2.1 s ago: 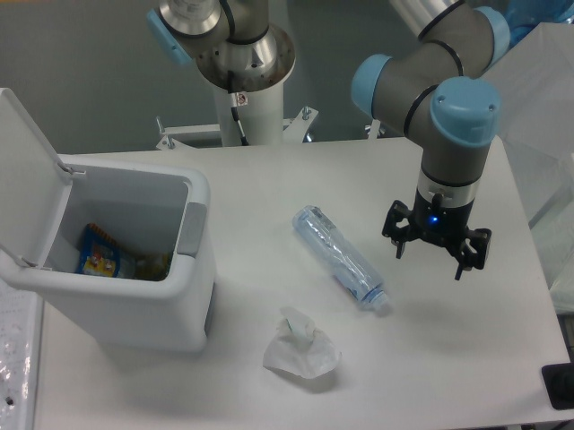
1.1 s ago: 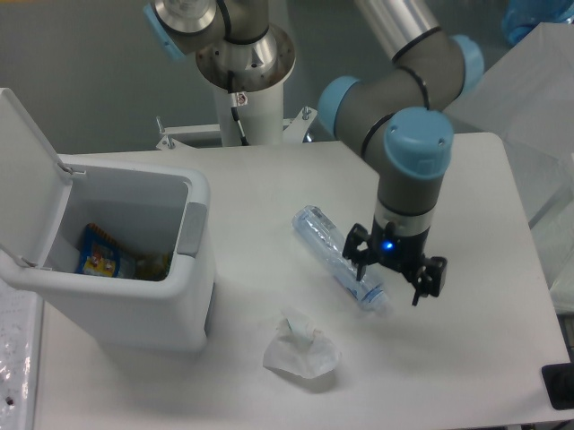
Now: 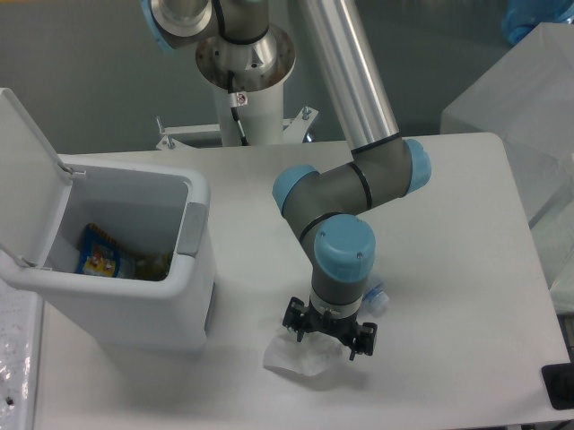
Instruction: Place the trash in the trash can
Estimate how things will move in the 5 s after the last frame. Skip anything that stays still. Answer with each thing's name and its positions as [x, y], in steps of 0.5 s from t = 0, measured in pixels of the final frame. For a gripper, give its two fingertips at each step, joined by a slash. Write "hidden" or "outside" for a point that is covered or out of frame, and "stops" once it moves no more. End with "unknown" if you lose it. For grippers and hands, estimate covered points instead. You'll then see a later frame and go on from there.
crumpled white plastic wrapper: [301, 348] [302, 348] [306, 349] [312, 352] [288, 337] [210, 270] [146, 222] [129, 229] [140, 257] [136, 258] [134, 258]
gripper: [352, 355]/[304, 337] [320, 350]/[308, 345] [323, 345]/[323, 345] [334, 347]/[334, 347] [320, 344]/[320, 344] [254, 273]/[254, 273] [172, 200]/[172, 200] [146, 198]/[132, 189] [171, 198]/[107, 159] [333, 234]/[266, 209] [428, 299]/[369, 293]

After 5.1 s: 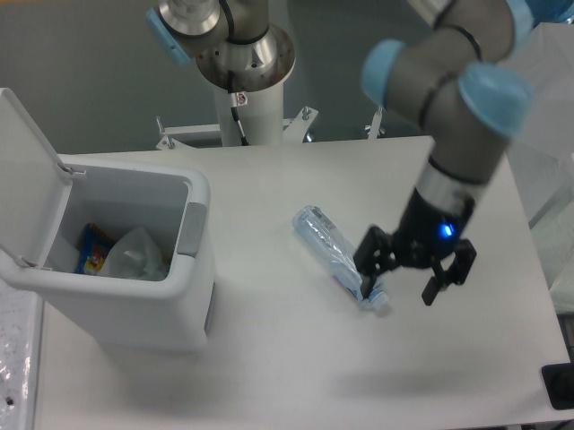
clear plastic bottle: [341, 258] [341, 258] [341, 258] [341, 258] [341, 258] [341, 258] [341, 257] [343, 255] [348, 254] [362, 274] [348, 304]
gripper: [425, 305]/[367, 298] [428, 303]/[378, 311] [425, 303]/[379, 317] [423, 304]/[378, 319] [422, 306]/[379, 321] [408, 299]/[365, 312] [394, 301]/[372, 308] [384, 304]/[380, 306] [385, 304]/[384, 304] [410, 312]/[410, 312] [429, 357]/[429, 357]

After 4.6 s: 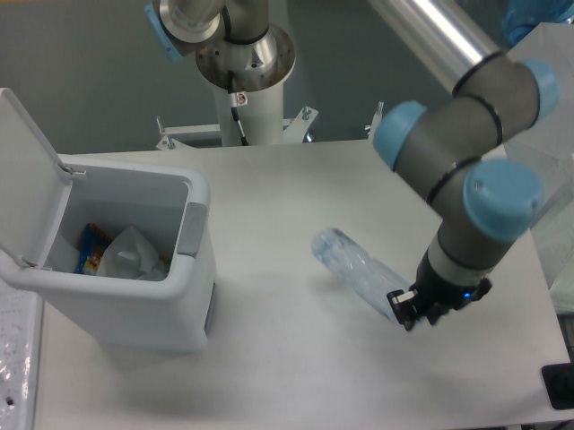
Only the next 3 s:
clear plastic bottle: [363, 276] [347, 308] [303, 301] [232, 252] [176, 223] [163, 240] [149, 258]
gripper: [414, 317]/[414, 317] [425, 356]/[425, 356] [352, 306]/[352, 306] [264, 230]/[264, 230] [190, 211]/[190, 211] [150, 194]/[150, 194] [187, 212]/[115, 169]

